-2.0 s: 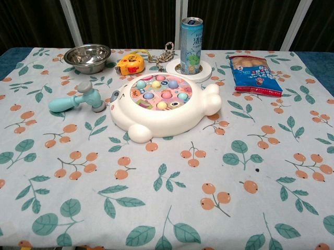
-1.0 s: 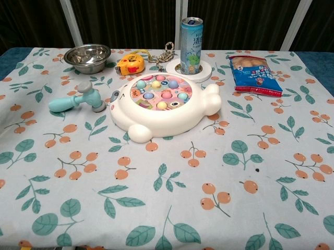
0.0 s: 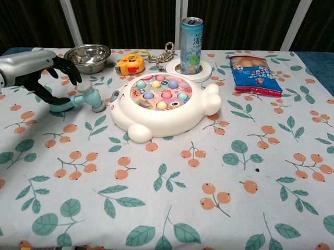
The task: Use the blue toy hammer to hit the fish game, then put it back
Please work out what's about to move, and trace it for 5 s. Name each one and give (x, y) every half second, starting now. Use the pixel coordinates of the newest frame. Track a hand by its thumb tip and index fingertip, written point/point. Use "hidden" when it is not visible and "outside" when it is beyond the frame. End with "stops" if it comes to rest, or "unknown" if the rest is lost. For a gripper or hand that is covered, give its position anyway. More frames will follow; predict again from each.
blue toy hammer: (80, 99) (80, 99) (80, 99) (80, 98) (80, 98) (81, 97) (83, 93) (102, 64) (118, 69) (128, 76) (133, 74)
five-fingered robot hand: (70, 100)/(81, 82) (75, 106)/(83, 90) (79, 107)/(82, 94) (79, 106)/(79, 95) (80, 106)/(78, 95) (81, 105)/(78, 95) (84, 101)/(81, 91) (101, 72)/(100, 62) (115, 76)/(118, 65) (125, 83)/(127, 72) (129, 82)/(131, 70)

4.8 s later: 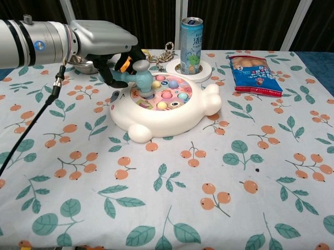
blue toy hammer: (130, 78) (136, 68) (143, 73) (149, 76) (140, 68) (98, 69) (77, 86) (77, 96) (77, 98) (78, 95) (78, 98)
five-fingered robot hand: (127, 85)/(129, 73) (133, 77)/(133, 64) (140, 81)/(141, 68) (146, 83)/(147, 70) (135, 76)/(136, 63) (94, 78)/(94, 66) (75, 95)/(74, 83) (74, 103)/(75, 92) (74, 106)/(80, 93) (70, 106)/(87, 84) (70, 106)/(88, 85)

